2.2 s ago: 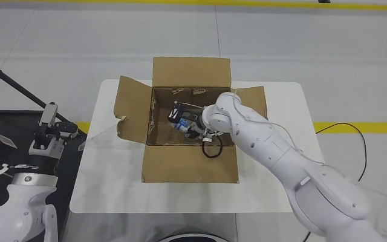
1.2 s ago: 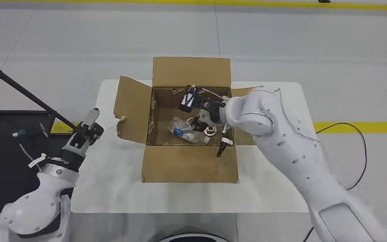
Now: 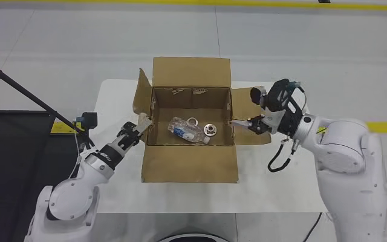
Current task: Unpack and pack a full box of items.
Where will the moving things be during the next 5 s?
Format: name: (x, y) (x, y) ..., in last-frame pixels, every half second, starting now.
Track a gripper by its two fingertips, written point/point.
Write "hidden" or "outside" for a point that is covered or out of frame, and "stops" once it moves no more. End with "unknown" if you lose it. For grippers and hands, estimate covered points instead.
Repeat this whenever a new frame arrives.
robot's left gripper: (133, 127)/(149, 119) (147, 128)/(168, 121) (152, 128)/(173, 119) (152, 128)/(174, 118) (142, 123)/(158, 110) (122, 149)/(134, 139) (134, 173)/(152, 175) (142, 175)/(155, 178) (145, 170)/(152, 170) (145, 154)/(137, 142) (146, 132)/(134, 113)
robot's right gripper: (229, 125)/(252, 90) (277, 108)/(284, 91) (275, 103)/(279, 101) (262, 105)/(267, 112) (251, 108)/(248, 107) (223, 112)/(225, 107) (211, 115)/(219, 111) (215, 116)/(219, 107) (218, 115)/(220, 106) (228, 90)/(229, 92) (229, 86)/(230, 91)

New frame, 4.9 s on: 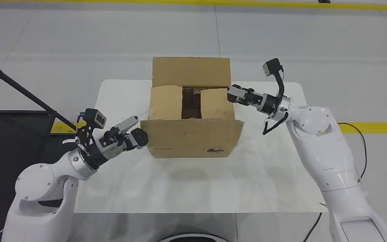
robot's left gripper: (145, 136)/(134, 117) (148, 126)/(144, 104) (150, 124)/(149, 101) (150, 123)/(152, 101) (152, 123)/(156, 103) (154, 124)/(159, 103) (153, 124)/(160, 103) (154, 123)/(161, 102) (136, 112)/(133, 88) (128, 112)/(121, 87) (132, 140)/(118, 116)
robot's right gripper: (229, 89)/(229, 91) (231, 57)/(238, 72) (223, 58)/(233, 76) (227, 54)/(227, 72) (238, 59)/(229, 75) (234, 71)/(228, 86) (229, 83)/(223, 99) (224, 91)/(220, 106) (221, 94)/(220, 111) stops

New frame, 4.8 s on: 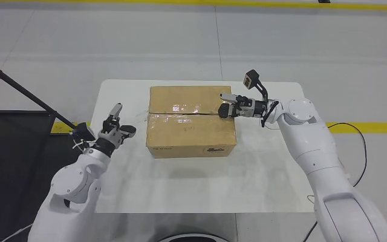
clear packing tape strip: (119, 125) (119, 125) (119, 124) (120, 118) (121, 111) (124, 105) (136, 100) (150, 98) (165, 101) (174, 103) (180, 106)
robot's left gripper: (131, 129)/(118, 103) (132, 142)/(117, 118) (130, 130)/(113, 104) (108, 115)/(83, 91) (102, 105)/(71, 82) (104, 96)/(73, 74) (119, 87)/(93, 63) (149, 85)/(134, 59) (172, 87)/(168, 61) (185, 85)/(187, 58) (197, 87)/(204, 60)
robot's right gripper: (222, 94)/(220, 111) (222, 94)/(220, 111) (222, 94)/(220, 111) (222, 94)/(220, 111) (220, 94)/(218, 111) (230, 88)/(222, 104) (240, 89)/(229, 104) (246, 91)/(233, 106) (253, 94)/(239, 108) (260, 94)/(244, 108) (267, 95)/(250, 109)

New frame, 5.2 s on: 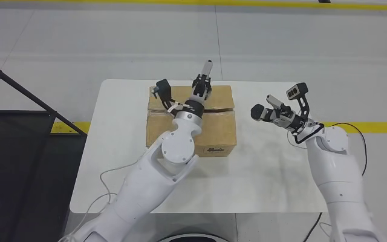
clear packing tape strip: (183, 106) (186, 109) (189, 110) (190, 111) (190, 111) (190, 113) stops
robot's left gripper: (202, 87)/(210, 61) (209, 90)/(220, 64) (214, 93)/(226, 68) (206, 82)/(211, 54) (133, 90)/(117, 63) (135, 108)/(124, 84) (141, 112)/(133, 88) (134, 118)/(125, 94) (146, 123)/(140, 100) (146, 125)/(140, 102) (144, 123)/(137, 100)
robot's right gripper: (269, 96)/(251, 110) (274, 97)/(255, 111) (278, 99)/(258, 112) (276, 95)/(255, 107) (234, 101)/(224, 109) (219, 95)/(218, 108) (210, 95)/(213, 110) (192, 96)/(198, 111) (172, 96)/(182, 113) (155, 99)/(168, 115) (165, 99)/(176, 115)

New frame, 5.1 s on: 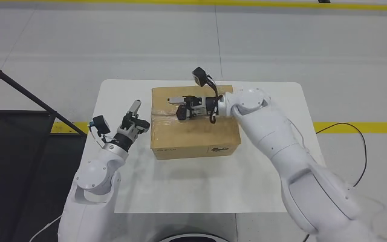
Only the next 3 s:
robot's right gripper: (169, 98)/(179, 114) (191, 94)/(196, 110) (215, 93)/(214, 110) (237, 93)/(229, 110) (250, 93)/(238, 110) (245, 97)/(234, 114) (241, 103)/(230, 119)

